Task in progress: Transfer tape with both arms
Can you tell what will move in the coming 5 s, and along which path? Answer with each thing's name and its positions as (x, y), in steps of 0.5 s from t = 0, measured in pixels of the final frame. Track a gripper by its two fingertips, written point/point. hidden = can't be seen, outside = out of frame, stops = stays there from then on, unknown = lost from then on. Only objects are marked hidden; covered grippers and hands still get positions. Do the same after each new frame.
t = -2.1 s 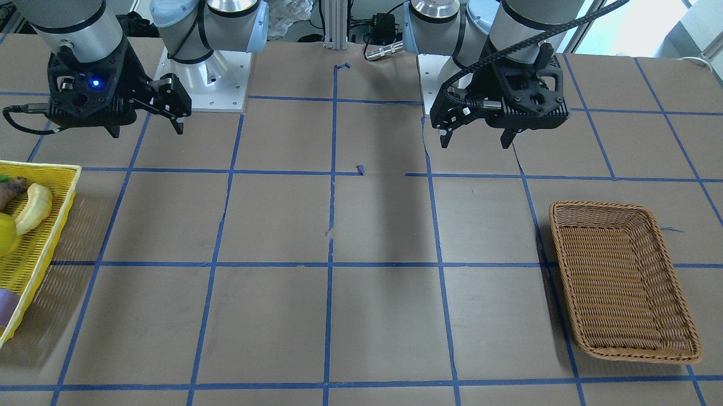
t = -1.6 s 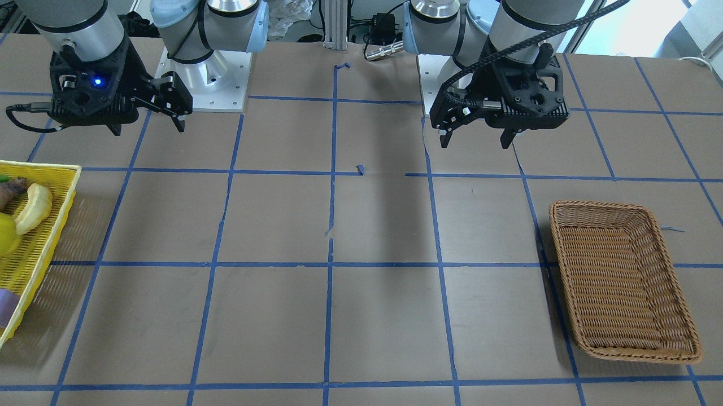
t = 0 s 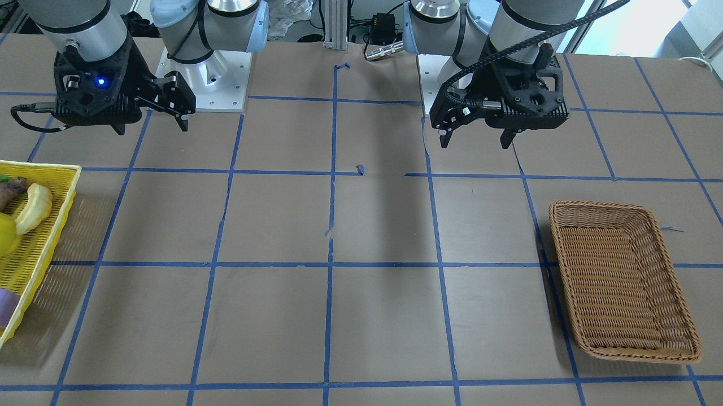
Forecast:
yellow tape roll: (2, 235) (2, 235) (2, 235) (2, 235) (2, 235) (2, 235) hidden hidden hidden hidden (290, 245)
robot's right gripper: (184, 127)/(128, 131) (181, 130)/(124, 135) (95, 147)/(39, 160) (10, 180)/outside (5, 213)/outside (20, 224)/outside (2, 217)/outside (3, 195)/outside (116, 202)/(104, 202) (262, 225)/(251, 224) (328, 245)/(318, 244)

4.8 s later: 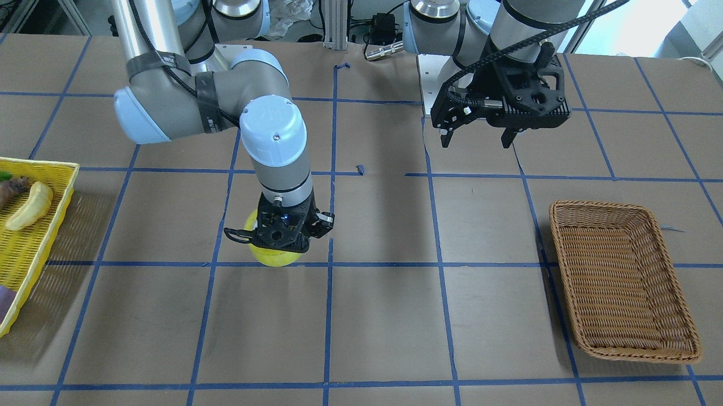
yellow tape roll: (273, 239) (317, 254) (327, 259) (329, 260) (329, 260) (329, 259) (332, 258) (334, 256) (410, 239) (479, 242) (544, 252)
robot's left gripper: (500, 145)/(446, 145) (500, 145)/(446, 145) (500, 145)/(446, 145) (488, 168)/(435, 168) (424, 220)/(383, 227) (376, 236)/(338, 247) (360, 243)/(334, 252) (357, 250)/(348, 252) (435, 238)/(425, 238) (565, 233)/(554, 231) (638, 256)/(628, 252)
robot's right gripper: (307, 238)/(297, 237) (350, 256)/(340, 255) (359, 259)/(341, 257) (333, 248)/(288, 245) (225, 206)/(173, 206) (184, 172)/(127, 173) (188, 161)/(132, 162) (194, 163)/(139, 163) stops

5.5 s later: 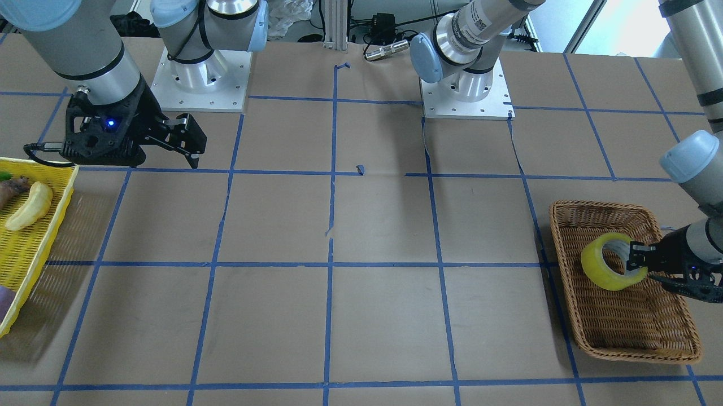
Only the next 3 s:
robot's left gripper: (637, 268)/(627, 266) (647, 263)/(626, 257) (643, 217)/(596, 204) (563, 154)/(508, 149) (488, 128)/(434, 129) (490, 136)/(435, 135) (491, 138)/(436, 137)

